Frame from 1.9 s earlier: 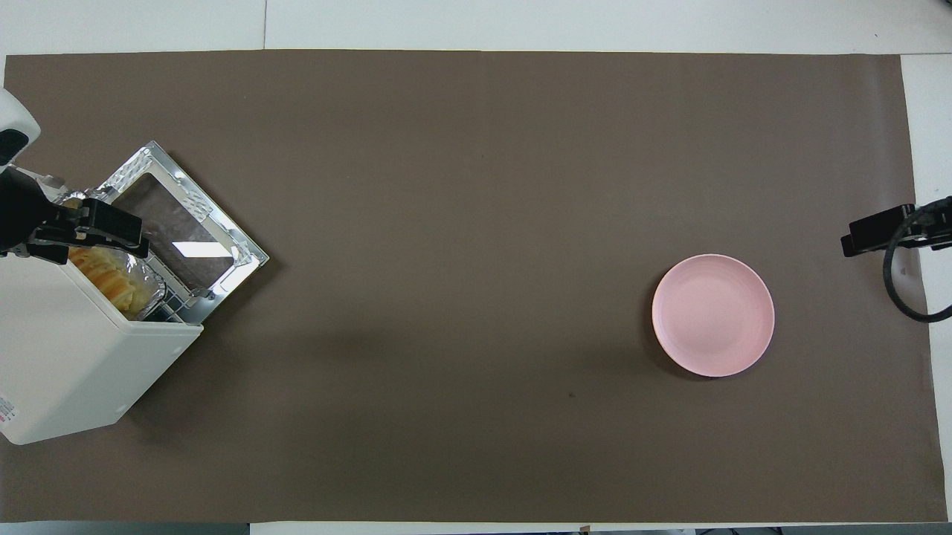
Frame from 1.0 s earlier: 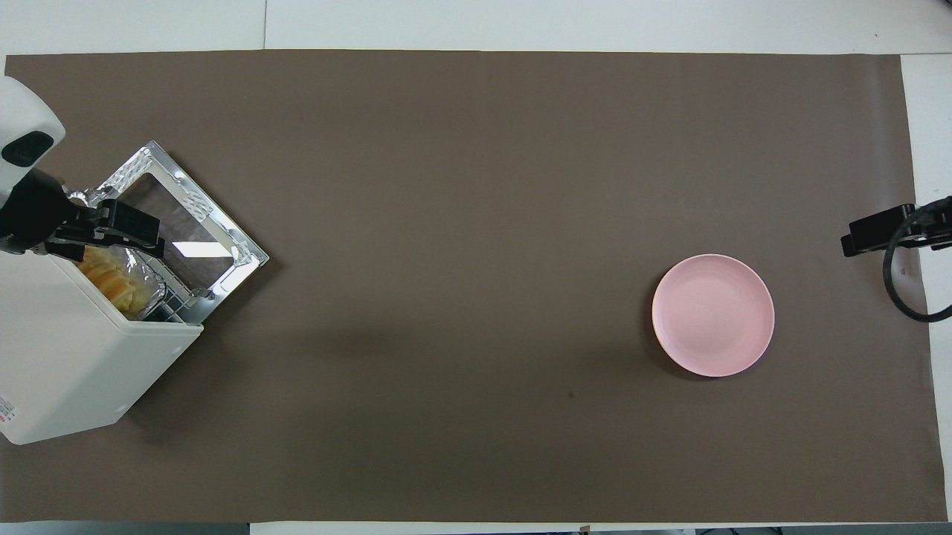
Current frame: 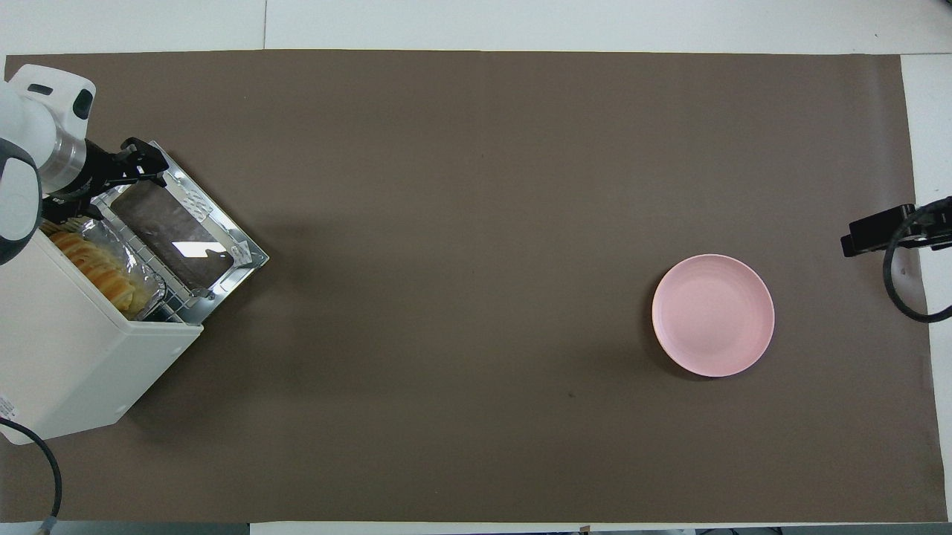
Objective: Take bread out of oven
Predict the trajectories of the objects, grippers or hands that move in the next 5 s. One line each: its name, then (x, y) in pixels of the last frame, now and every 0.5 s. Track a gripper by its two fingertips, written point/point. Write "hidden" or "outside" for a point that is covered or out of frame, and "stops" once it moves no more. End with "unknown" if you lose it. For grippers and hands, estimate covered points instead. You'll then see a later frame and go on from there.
aluminium foil tray: (98, 266) (98, 266) (98, 266) (102, 257) (121, 222) (293, 183) (418, 241) (448, 257) stops
golden ridged bread: (95, 269) (95, 269) (95, 269) (98, 260) (116, 218) hidden (419, 233) (446, 247) stops
robot's left gripper: (154, 179)/(95, 210) (166, 208)/(108, 239) (177, 231)/(124, 260) (163, 249)/(150, 257) (166, 225)/(165, 225) (348, 222)/(347, 222) (457, 278)/(456, 278) (480, 289)/(479, 289) (454, 243)/(411, 243) (241, 208)/(171, 223) (138, 255)/(62, 256)
robot's right gripper: (934, 239)/(852, 245) (934, 239)/(852, 245) (934, 239)/(852, 245) (934, 239)/(852, 245) (934, 239)/(852, 245) (934, 239)/(852, 245) (934, 239)/(852, 245) (928, 244)/(846, 251) (928, 253)/(846, 260) (872, 261)/(790, 264) (702, 276)/(630, 269)

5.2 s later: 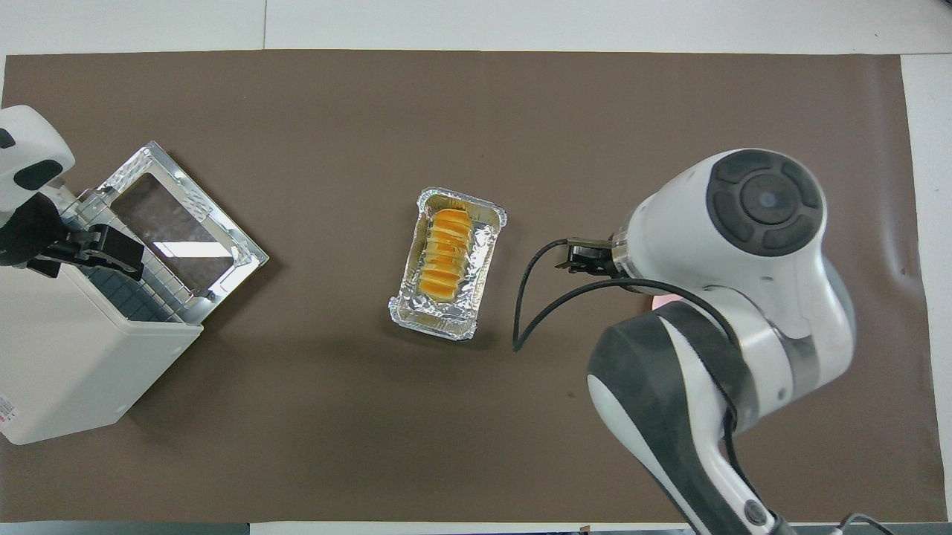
aluminium foil tray: (448, 263) (448, 263) (448, 263) (448, 263) (452, 258) (519, 215) (606, 176) (670, 165) (688, 162) stops
golden ridged bread: (445, 254) (445, 254) (445, 254) (445, 254) (449, 249) (515, 207) (599, 169) (657, 160) (672, 156) stops
robot's left gripper: (131, 267)/(52, 266) (142, 294)/(64, 292) (152, 295)/(77, 292) (140, 290)/(61, 287) stops
robot's right gripper: (652, 274)/(585, 265) (552, 279)/(497, 262) (526, 282)/(475, 264) (511, 278)/(487, 270) (493, 262)/(493, 262) (553, 209)/(552, 209) (688, 159)/(687, 159) (713, 151)/(712, 151) (724, 148)/(723, 149) (744, 158)/(705, 164) (734, 156)/(681, 168)

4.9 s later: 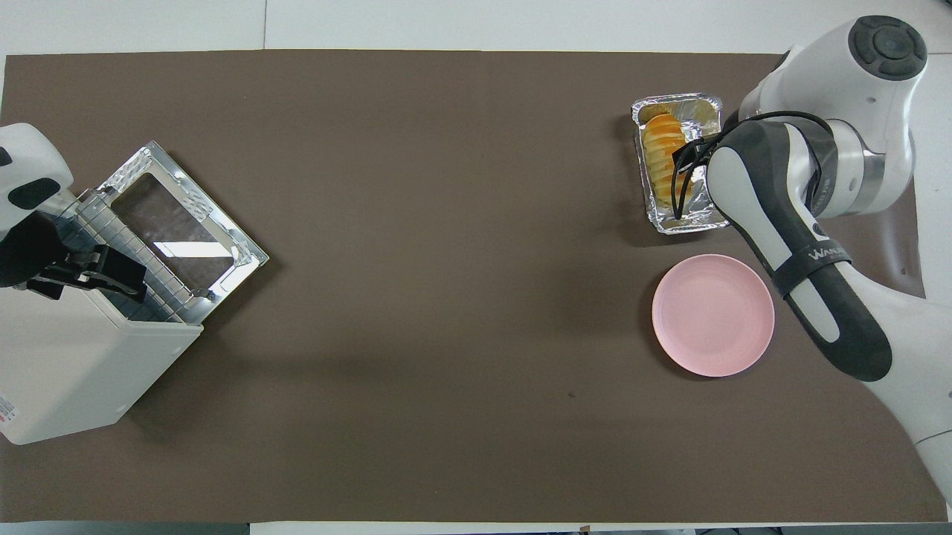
golden ridged bread: (666, 159) (666, 159) (666, 159) (671, 158) (689, 165) (708, 173) (726, 218) (726, 286) (712, 311) (705, 322) (704, 322)
robot's right gripper: (736, 155)/(683, 167) (717, 158)/(665, 171) (701, 164)/(653, 177) (689, 169)/(673, 173) (689, 171)/(683, 173) (713, 175)/(707, 177) (739, 233)/(732, 234) (737, 320)/(730, 321) (722, 340)/(716, 341) (716, 335)/(706, 337) (768, 320)/(713, 329)

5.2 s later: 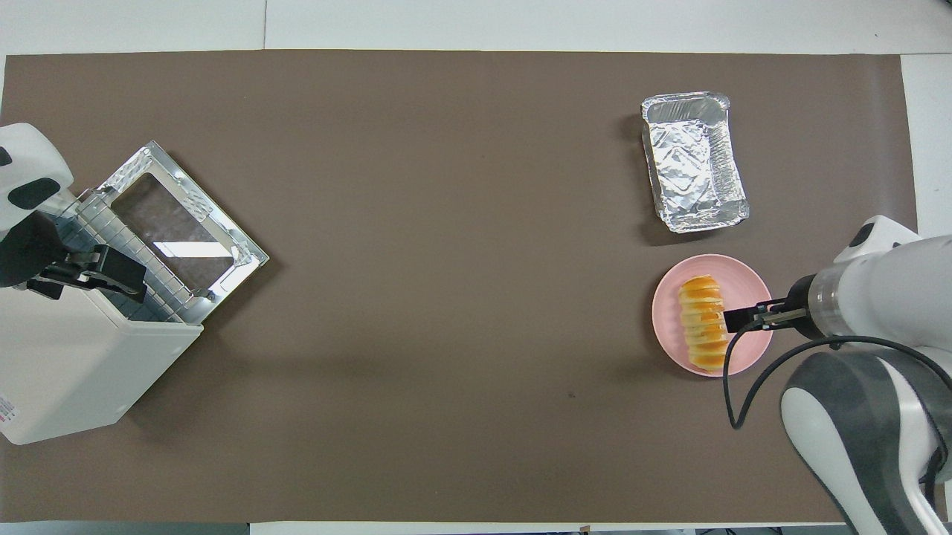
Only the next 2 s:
robot's right gripper: (802, 307)/(737, 318) (869, 282)/(798, 296) (945, 262)/(866, 278) (951, 258)/(870, 272) outside/(880, 264)

